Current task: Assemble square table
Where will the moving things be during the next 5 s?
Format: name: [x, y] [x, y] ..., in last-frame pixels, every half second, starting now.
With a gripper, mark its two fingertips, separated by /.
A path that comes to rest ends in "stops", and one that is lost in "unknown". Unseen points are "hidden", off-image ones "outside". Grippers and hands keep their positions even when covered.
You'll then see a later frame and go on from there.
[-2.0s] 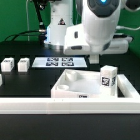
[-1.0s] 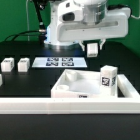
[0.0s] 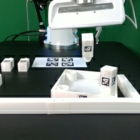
white table leg with markers: [87, 47] [84, 48] [76, 51] [68, 54] [60, 58] [63, 66] [62, 68] [62, 71] [65, 74] stops
gripper: [82, 45]/[92, 44] [78, 45]/[89, 44] [67, 49]/[78, 49] [62, 48]/[73, 49] [54, 54]/[66, 54] [57, 63]/[69, 63] [55, 63]/[67, 64] [57, 66]/[68, 66] [60, 70]/[71, 71] [60, 70]/[72, 71] [53, 70]/[79, 72]

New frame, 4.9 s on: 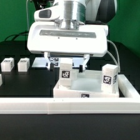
white table leg with markers: [66, 74] [66, 74] [66, 74] [66, 74] [66, 74] [66, 74] [67, 74] [68, 74] [68, 74] [71, 75] [72, 76]
white square tabletop: [88, 85] [88, 85] [88, 85] [88, 85] [88, 85] [88, 85] [90, 85] [90, 85] [91, 85] [90, 84] [89, 84]
white table leg with markers: [110, 79] [110, 79] [110, 79] [110, 79] [110, 79] [110, 79] [113, 78] [113, 78] [114, 78] [116, 76] [116, 76]
gripper: [53, 70]/[78, 72] [53, 70]/[79, 71] [54, 63]/[80, 64] [53, 68]/[79, 67] [55, 68]/[81, 66] [54, 67]/[80, 66] [61, 67]/[73, 66] [61, 67]/[73, 67] [62, 68]/[73, 69] [66, 68]/[75, 70] [69, 68]/[74, 71]

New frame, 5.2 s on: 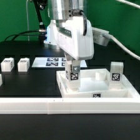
gripper: [71, 68]/[75, 71] [70, 67]/[78, 73] [64, 68]/[83, 72] [62, 69]/[86, 71] [62, 70]/[88, 69] [63, 70]/[84, 69] [68, 70]/[79, 69] [67, 70]/[78, 70] [66, 71]/[75, 71] [68, 71]/[74, 73] [65, 70]/[78, 73]

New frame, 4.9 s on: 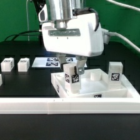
gripper: [65, 70]/[78, 73] [59, 71]/[82, 73] [58, 73]/[84, 72] [56, 74]/[82, 71] [63, 73]/[80, 71] [66, 73]/[77, 72] [66, 73]/[79, 72] [68, 72]/[77, 73] [69, 72]/[75, 74] [68, 71]/[77, 74] [62, 72]/[83, 74]

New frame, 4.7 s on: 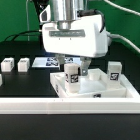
gripper: [66, 71]/[80, 75] [61, 72]/[85, 74] [60, 73]/[87, 73] [60, 74]/[86, 73] [63, 74]/[78, 73] [65, 74]/[76, 73] [67, 73]/[79, 74] [71, 73]/[81, 74] [72, 73]/[79, 75] [64, 73]/[87, 75] [60, 73]/[86, 74]

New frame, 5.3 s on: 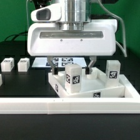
white table leg with markers: [73, 79] [73, 79] [71, 79] [71, 79] [74, 79] [76, 79] [76, 79] stops
white square tabletop: [84, 84] [84, 84] [83, 84] [83, 84] [84, 83] [82, 82] stops
white table leg with markers: [113, 74] [113, 74] [111, 75] [112, 75] [112, 73] [110, 71] stops
gripper: [58, 74]/[85, 74] [57, 75]/[82, 73] [64, 74]/[75, 74] [64, 74]/[76, 74] [69, 74]/[80, 75] [73, 74]/[81, 75] [73, 73]/[80, 76] [70, 73]/[90, 76] [65, 74]/[92, 75] [63, 75]/[89, 74] [65, 76]/[88, 73]

